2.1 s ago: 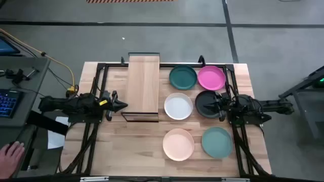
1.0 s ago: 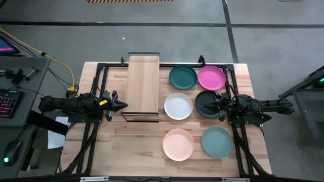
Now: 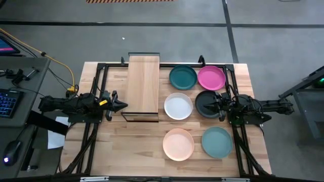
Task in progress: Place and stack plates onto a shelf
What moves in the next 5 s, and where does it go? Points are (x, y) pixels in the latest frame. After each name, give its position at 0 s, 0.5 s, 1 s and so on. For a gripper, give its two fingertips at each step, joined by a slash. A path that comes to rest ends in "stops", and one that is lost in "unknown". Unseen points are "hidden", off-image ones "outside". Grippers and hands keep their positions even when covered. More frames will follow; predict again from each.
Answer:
white plate: (178, 106) (178, 106) (178, 106) (178, 106) (178, 106) (178, 106) (178, 106) (178, 106) (178, 105) (179, 98) (165, 79)
robot's right gripper: (203, 106)/(203, 106) (203, 106)/(203, 106) (207, 98)/(207, 98) (215, 81)/(215, 81) (192, 95)/(196, 95) (187, 98)/(191, 97) (186, 99)/(190, 97) (186, 100)/(189, 98) (187, 98)/(187, 98) (198, 100)/(198, 100) (177, 67)/(177, 67)

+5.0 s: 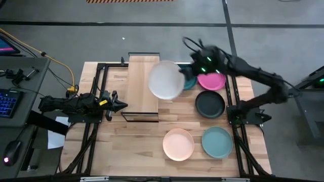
white plate: (166, 80) (144, 68) (144, 64) (144, 66) stops
pale pink plate: (178, 145) (178, 145) (178, 145) (178, 145) (178, 145) (178, 145) (178, 145) (178, 145) (179, 144) (183, 146) (189, 149)
robot's right gripper: (179, 69)/(179, 69) (157, 61)/(157, 61) (157, 62)/(157, 62) (157, 62)/(158, 62) (161, 63)/(165, 62) (184, 92)/(186, 89) (189, 121)/(191, 118) (189, 134)/(191, 131) (189, 137)/(191, 134) (193, 135)/(193, 135) (197, 113)/(197, 113)

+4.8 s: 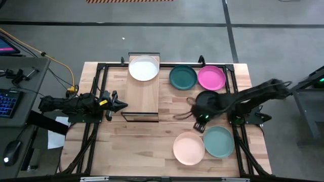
pale pink plate: (189, 149) (189, 149) (189, 149) (189, 149) (187, 148) (180, 136) (164, 103) (144, 66) stops
robot's right gripper: (197, 123)/(197, 123) (196, 119)/(196, 119) (192, 137)/(194, 134) (189, 136)/(191, 133) (192, 135)/(192, 135) (193, 127)/(193, 127) (171, 92)/(171, 92) (155, 60)/(155, 60) (157, 63)/(157, 63) (158, 63)/(158, 63) (155, 62)/(159, 62)

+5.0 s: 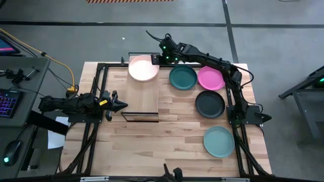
robot's left gripper: (127, 105)/(127, 105) (127, 105)/(127, 105) (127, 105)/(127, 105) (127, 105)/(127, 105) (126, 104)/(126, 104) (123, 99)/(123, 99) (117, 83)/(116, 85) (132, 82)/(132, 87) (135, 82)/(135, 86) (130, 80)/(130, 85) (129, 84)/(128, 88)
robot's right gripper: (155, 62)/(159, 62) (176, 73)/(179, 70) (189, 92)/(192, 89) (195, 101)/(196, 98) (194, 100)/(195, 97) (194, 101)/(195, 98) (193, 100)/(194, 97) (193, 99)/(194, 97) (192, 96)/(193, 94) (191, 90)/(192, 88) (184, 90)/(187, 90)

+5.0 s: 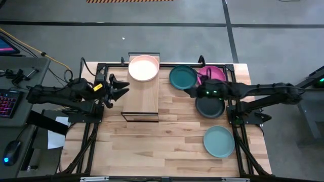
dark teal plate: (183, 77) (183, 77) (183, 77) (183, 77) (183, 78) (181, 76) (185, 72) (157, 86) (143, 92) (140, 96) (141, 96)
robot's left gripper: (129, 84)/(128, 88) (127, 76)/(127, 79) stops
robot's right gripper: (184, 90)/(187, 90) (190, 85)/(195, 85) (194, 84)/(198, 85) (192, 85)/(196, 87) (190, 85)/(193, 87) (193, 77)/(193, 77) (198, 73)/(198, 73) (172, 85)/(172, 85) (158, 87)/(158, 87) (155, 92)/(155, 92) (154, 92)/(156, 91)

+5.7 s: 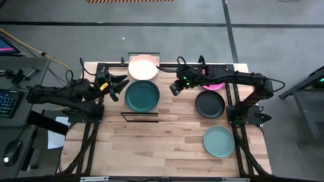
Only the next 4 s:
black plate: (210, 104) (210, 104) (210, 104) (210, 104) (210, 104) (210, 104) (211, 103) (206, 98) (177, 78)
robot's right gripper: (173, 85)/(177, 82) (196, 94)/(200, 91) (212, 116)/(216, 114) (212, 114)/(217, 114) (203, 114)/(206, 112) (202, 119)/(205, 115) (205, 118)/(207, 115) (204, 111)/(204, 111) (176, 81)/(176, 81)

